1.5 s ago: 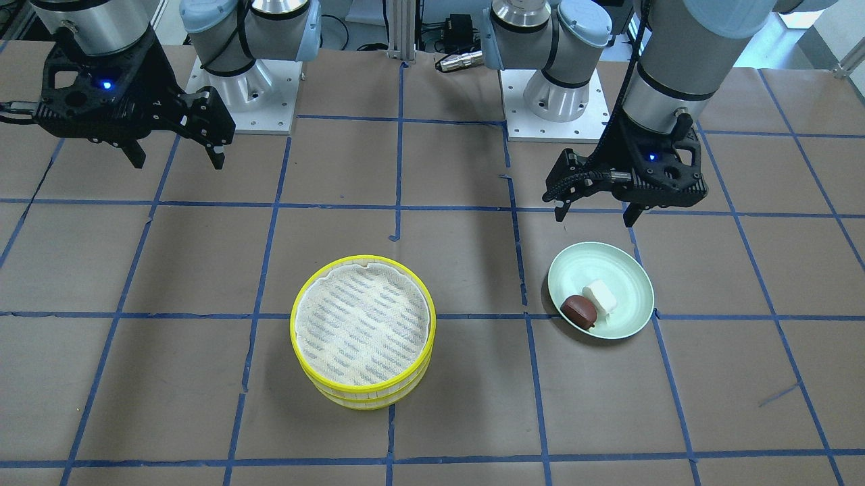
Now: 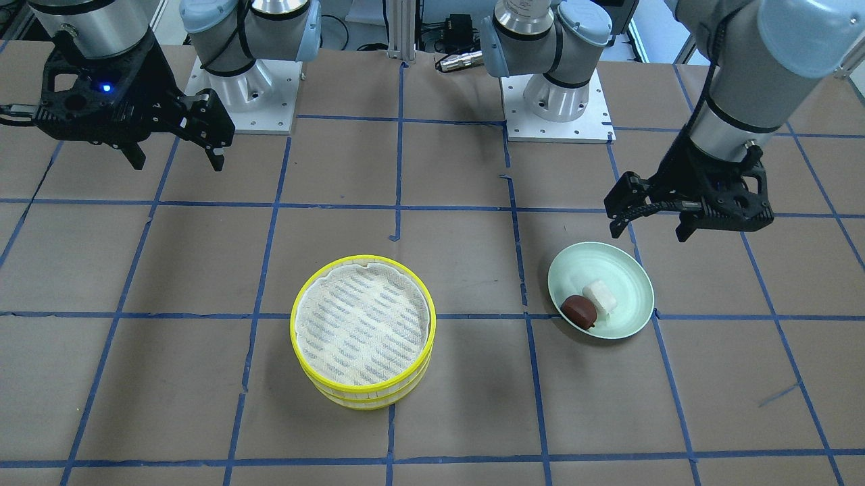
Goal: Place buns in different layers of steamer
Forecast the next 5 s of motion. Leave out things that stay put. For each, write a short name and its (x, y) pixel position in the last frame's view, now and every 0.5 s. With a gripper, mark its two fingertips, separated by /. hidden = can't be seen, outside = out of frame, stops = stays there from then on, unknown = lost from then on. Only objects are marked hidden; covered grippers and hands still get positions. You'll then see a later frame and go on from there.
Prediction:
yellow steamer tray with cloth liner: (364, 327) (364, 327) (364, 327) (365, 331) (368, 337) (370, 343) (294, 342) (198, 338) (134, 337) stops
yellow slatted steamer tray: (365, 342) (365, 342) (365, 342) (367, 347) (371, 354) (374, 360) stops
robot's left gripper: (673, 238)/(613, 234) (672, 257)/(618, 255) (654, 291)/(605, 290) (634, 303)/(589, 302) (626, 300)/(585, 300) (612, 302)/(597, 302) (618, 305)/(618, 305) (610, 299)/(607, 299) (630, 293)/(589, 292) (644, 292)/(601, 292) (634, 295)/(598, 295)
robot's right gripper: (218, 169)/(146, 168) (227, 252)/(156, 251) (287, 336)/(227, 329) (328, 344)/(273, 336) (336, 341)/(287, 334) (309, 338)/(301, 337) (221, 334)/(215, 333) (81, 330)/(75, 329) (68, 326)/(62, 325) stops

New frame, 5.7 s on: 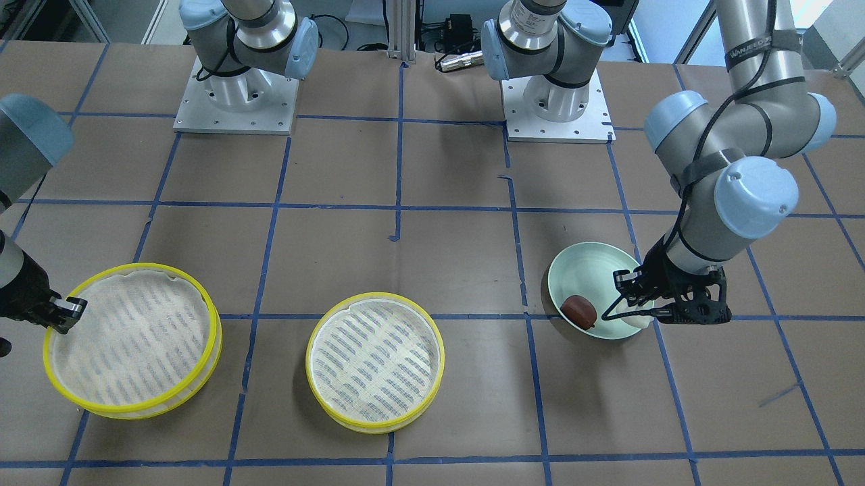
yellow steamer tray with cloth liner: (132, 339) (132, 339) (133, 339) (134, 339) (206, 341) (279, 344) (346, 346) (371, 346) stops
white bun: (635, 317) (536, 326) (441, 334) (399, 346) (403, 339) (408, 332) (411, 327) hidden hidden hidden hidden
brown bun: (578, 311) (578, 311) (578, 311) (578, 311) (578, 311) (578, 311) (578, 311) (578, 311) (578, 311) (578, 317) (559, 318)
robot's left gripper: (632, 301)/(628, 301) (570, 283)/(566, 283) (437, 322)/(434, 322) (415, 335)/(389, 338) (468, 330)/(415, 331) (568, 331)/(515, 328) (602, 311)/(555, 309) (602, 309)/(558, 308) (598, 309)/(575, 309) (598, 317)/(591, 317) (553, 312)/(548, 312)
robot's right gripper: (67, 328)/(61, 327) (67, 328)/(61, 327) (68, 328)/(62, 327) (69, 327)/(63, 326) (71, 323)/(64, 322) (181, 315)/(175, 312) (299, 311)/(295, 308) (323, 312)/(318, 309) stops

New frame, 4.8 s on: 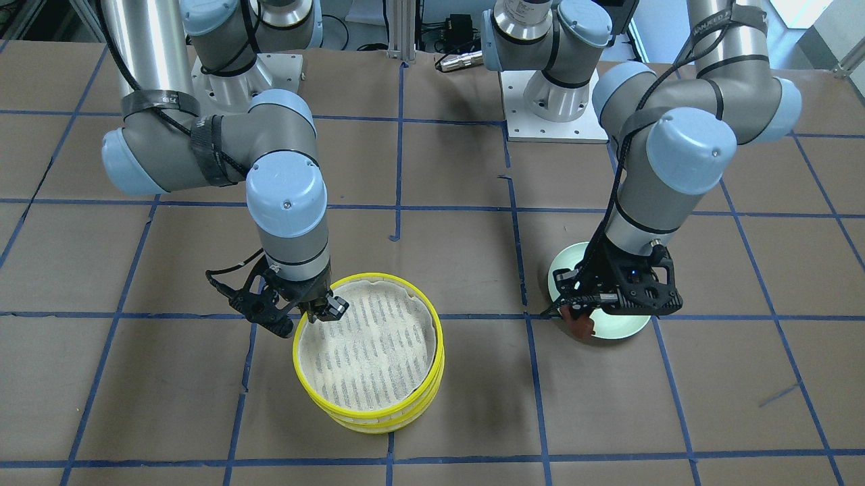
brown bun: (578, 321) (533, 314) (509, 311) (487, 308) (442, 310) (414, 316) (414, 328) (414, 337) stops
robot's left gripper: (579, 315)/(574, 315) (533, 308)/(528, 308) (526, 305)/(521, 305) (491, 304)/(486, 303) (412, 309)/(405, 309) (427, 306)/(376, 308) (442, 304)/(384, 302) (557, 270)/(500, 266) (621, 196)/(562, 199) (625, 189)/(566, 192) (623, 189)/(565, 192)
robot's right gripper: (314, 315)/(310, 312) (324, 314)/(319, 312) (327, 315)/(310, 306) (253, 269)/(203, 244) (221, 124)/(157, 111) (244, 118)/(179, 114) (247, 124)/(182, 124) (242, 124)/(176, 124) stops

